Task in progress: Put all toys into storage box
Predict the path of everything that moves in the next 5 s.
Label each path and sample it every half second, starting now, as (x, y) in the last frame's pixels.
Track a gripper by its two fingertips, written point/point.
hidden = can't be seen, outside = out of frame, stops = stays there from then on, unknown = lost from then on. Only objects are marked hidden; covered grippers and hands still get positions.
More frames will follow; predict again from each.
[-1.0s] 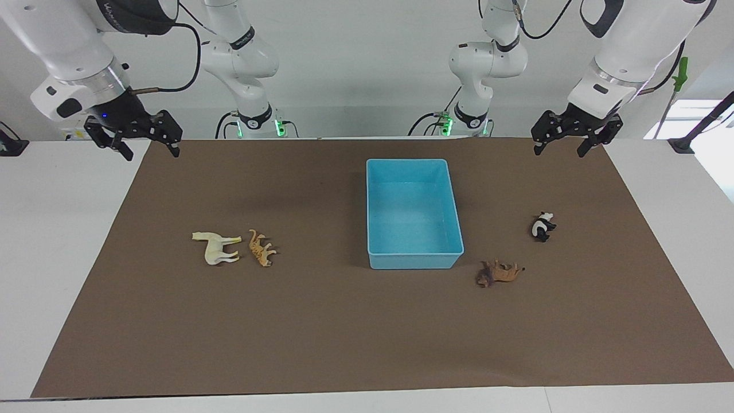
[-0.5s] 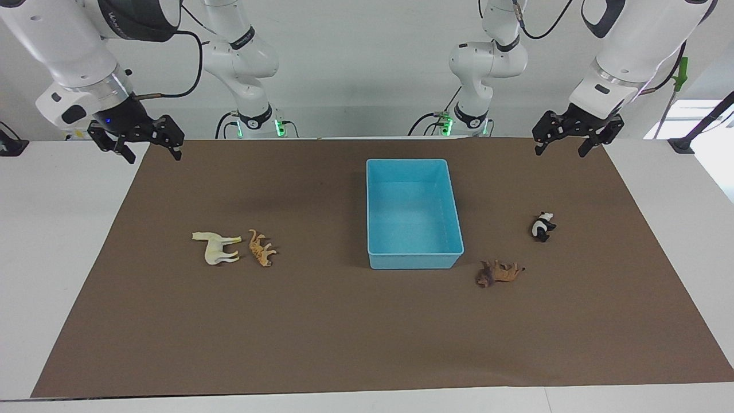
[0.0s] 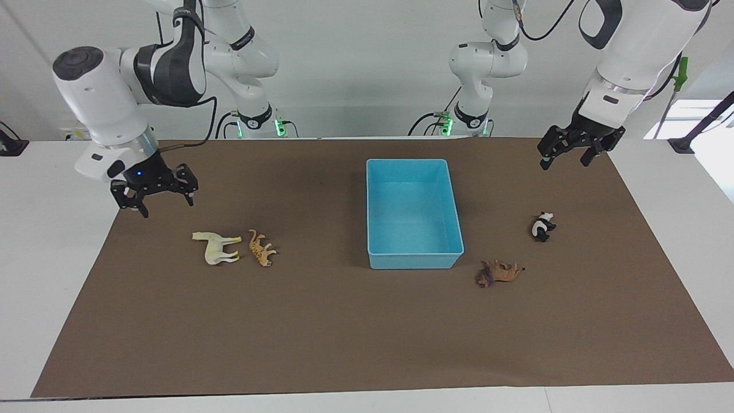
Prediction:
cream llama toy: (217, 248) (217, 248) (217, 248) (217, 248) (217, 248) (214, 251) (210, 257) (218, 252) (263, 233) (359, 205) (404, 205)
black and white panda toy: (542, 226) (542, 226) (542, 226) (542, 226) (546, 229) (554, 232) (528, 223) (429, 207) (387, 215) stops
robot's left gripper: (547, 166)/(584, 162) (556, 200)/(590, 198) (538, 213)/(570, 215) (536, 220)/(568, 221) (532, 222)/(559, 224) (543, 227)/(553, 227) (524, 217)/(535, 215) (399, 195)/(409, 191) (426, 206)/(447, 189) (497, 238)/(493, 212) (513, 262)/(498, 236)
robot's right gripper: (147, 214)/(188, 204) (177, 247)/(204, 223) (190, 252)/(208, 228) (188, 251)/(202, 228) (192, 250)/(206, 228) (199, 247)/(205, 237) (195, 247)/(200, 241) (211, 238)/(219, 233) (266, 217)/(276, 215) (384, 186)/(392, 185) (400, 184)/(420, 181)

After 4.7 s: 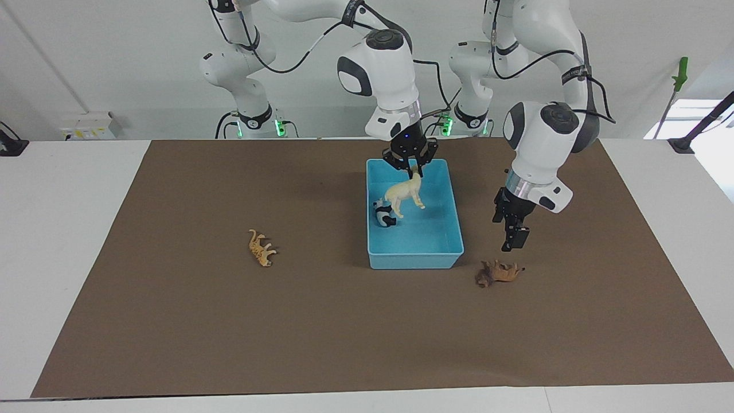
cream llama toy: (404, 192) (405, 216) (406, 234) (406, 234) (406, 234) (406, 234) (406, 234) (406, 234) (407, 235) (411, 236) (413, 237)
orange tiger toy: (262, 249) (262, 249) (262, 249) (262, 249) (262, 249) (262, 249) (267, 247) (277, 242) (364, 206) (401, 198) (405, 202)
brown lion toy: (499, 273) (499, 273) (499, 273) (499, 273) (499, 273) (498, 272) (477, 247) (452, 223) (384, 231) (388, 236) (388, 236)
robot's left gripper: (509, 254)/(498, 227) (498, 268)/(484, 242) (497, 279)/(479, 254) (499, 282)/(479, 259) (500, 284)/(479, 261) (497, 282)/(480, 264) (510, 277)/(492, 257) (429, 218)/(424, 197) (439, 209)/(438, 183) (530, 186)/(540, 164) (526, 157)/(561, 150)
robot's right gripper: (413, 179)/(422, 177) (375, 191)/(407, 184) (280, 239)/(315, 223) (255, 265)/(282, 243) (243, 261)/(269, 241) (247, 259)/(271, 241) (252, 256)/(261, 250) (278, 240)/(289, 234) (360, 204)/(372, 199) (398, 186)/(417, 179) (338, 200)/(373, 191)

